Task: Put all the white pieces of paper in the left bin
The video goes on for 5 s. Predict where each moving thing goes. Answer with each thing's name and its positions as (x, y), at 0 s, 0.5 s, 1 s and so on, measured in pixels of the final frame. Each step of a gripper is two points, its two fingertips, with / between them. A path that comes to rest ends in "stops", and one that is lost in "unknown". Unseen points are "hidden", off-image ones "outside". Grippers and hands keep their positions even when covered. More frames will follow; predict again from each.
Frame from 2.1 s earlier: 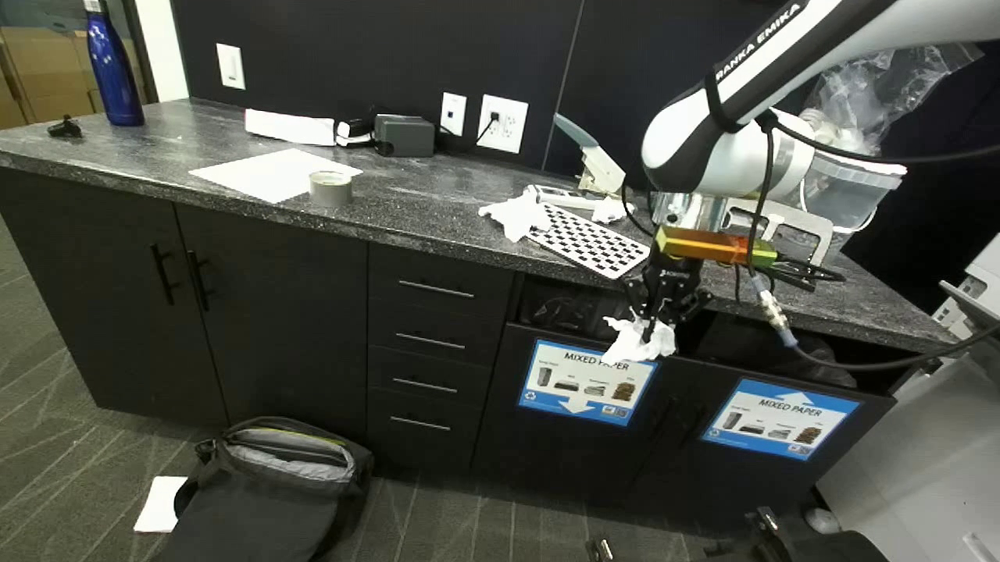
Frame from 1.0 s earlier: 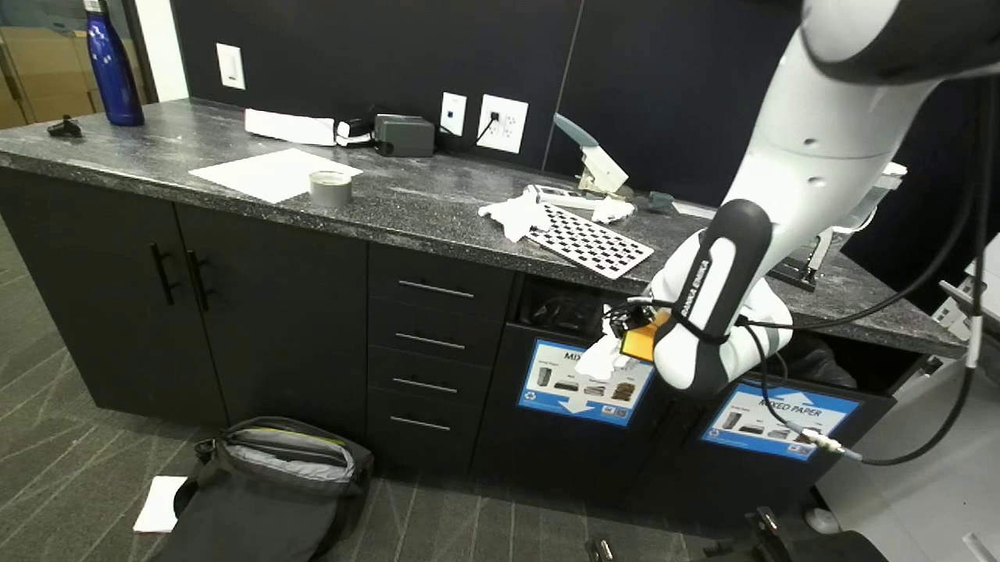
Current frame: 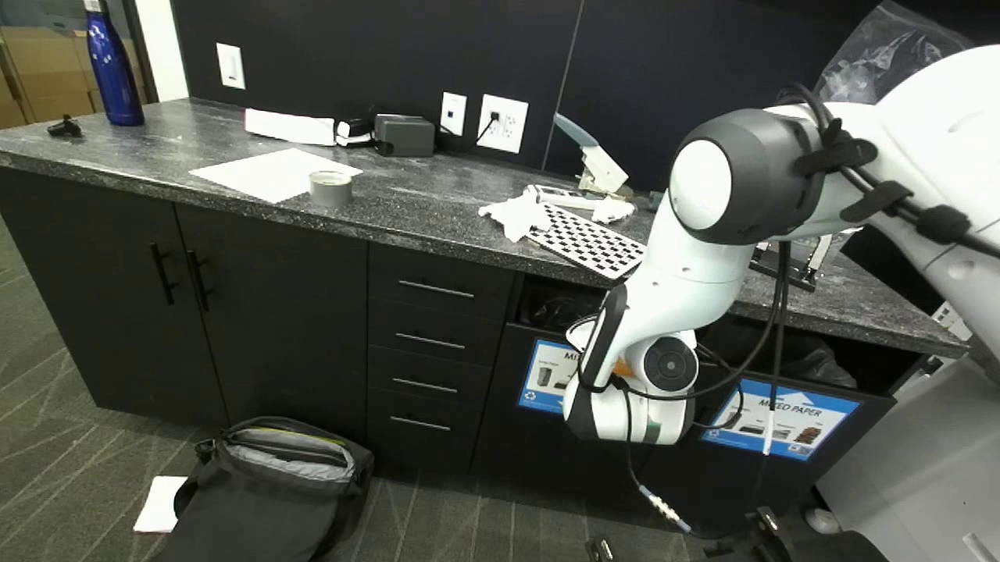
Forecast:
gripper: (619, 327)/(612, 323) (612, 314)/(606, 311) (617, 325)/(593, 313) (619, 321)/(582, 306) (625, 346)/(582, 334) (656, 346)/(609, 335) (663, 263)/(618, 252) (642, 171)/(601, 153) (639, 196)/(603, 179) (641, 218)/(608, 203) (631, 211)/(600, 196)

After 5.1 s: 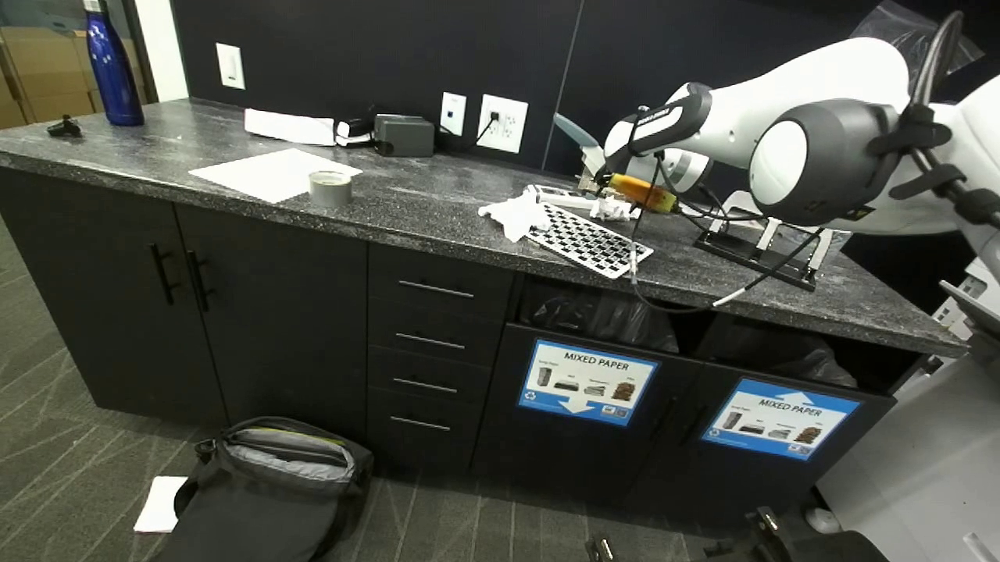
crumpled white paper: (612, 209) (612, 209) (617, 211) (630, 212) (633, 212) stops
gripper: (630, 209)/(599, 194) (623, 215)/(592, 201) (615, 221)/(595, 213) (609, 218)/(605, 217) (609, 218)/(604, 217) (624, 216)/(599, 208) (646, 193)/(610, 186) (659, 214)/(625, 207) (659, 213)/(625, 205) (653, 209)/(626, 202) (645, 210)/(637, 207)

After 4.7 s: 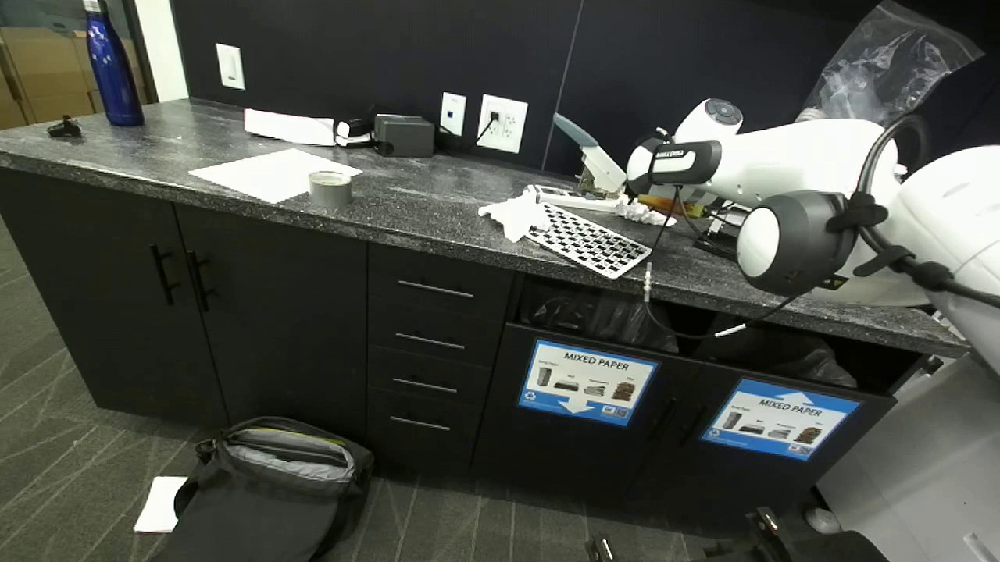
crumpled white paper: (639, 212) (641, 213) (642, 212) (641, 204) (642, 194) (659, 189) (704, 202) (759, 238) (776, 313) (739, 424) (705, 492)
gripper: (651, 207)/(631, 202) (643, 211)/(640, 210) (644, 215)/(641, 214) (640, 193)/(637, 193) (630, 188)/(627, 188) (650, 176)/(646, 177) (693, 188)/(688, 190) (754, 225)/(748, 227) (775, 290)/(769, 291) (720, 412)/(714, 411) (696, 487)/(691, 486)

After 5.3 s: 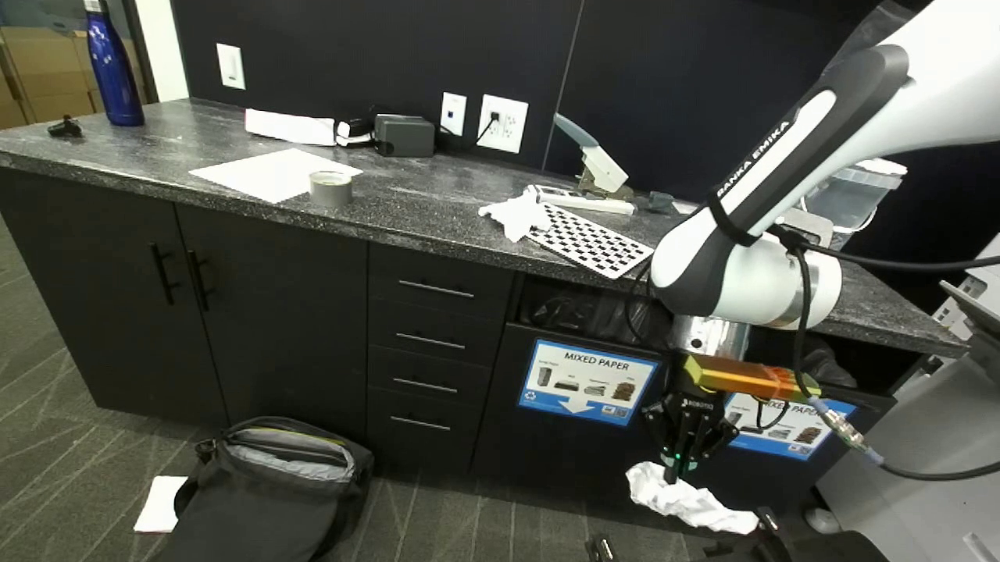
crumpled white paper: (684, 500) (676, 459) (652, 429) (628, 399) (603, 370) (632, 352) (662, 335) (685, 355) (669, 356) (645, 331) (643, 333)
gripper: (676, 482)/(671, 482) (674, 444)/(670, 444) (629, 395)/(625, 394) (616, 360)/(613, 358) (612, 364)/(610, 363) (626, 337)/(625, 335) (668, 325)/(666, 324) (689, 349)/(686, 347) (671, 347)/(668, 344) (652, 322)/(650, 319) (666, 319)/(665, 316)

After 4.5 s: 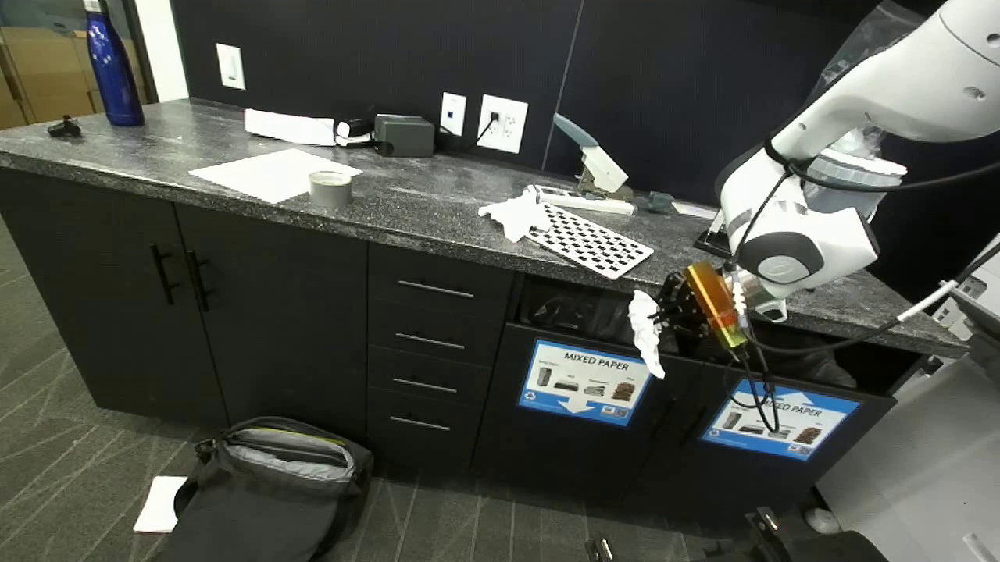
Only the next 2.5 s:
gripper: (651, 324)/(650, 320) (666, 318)/(665, 314) (641, 340)/(640, 336) (641, 331)/(641, 328) (637, 339)/(636, 325) (635, 346)/(627, 320)

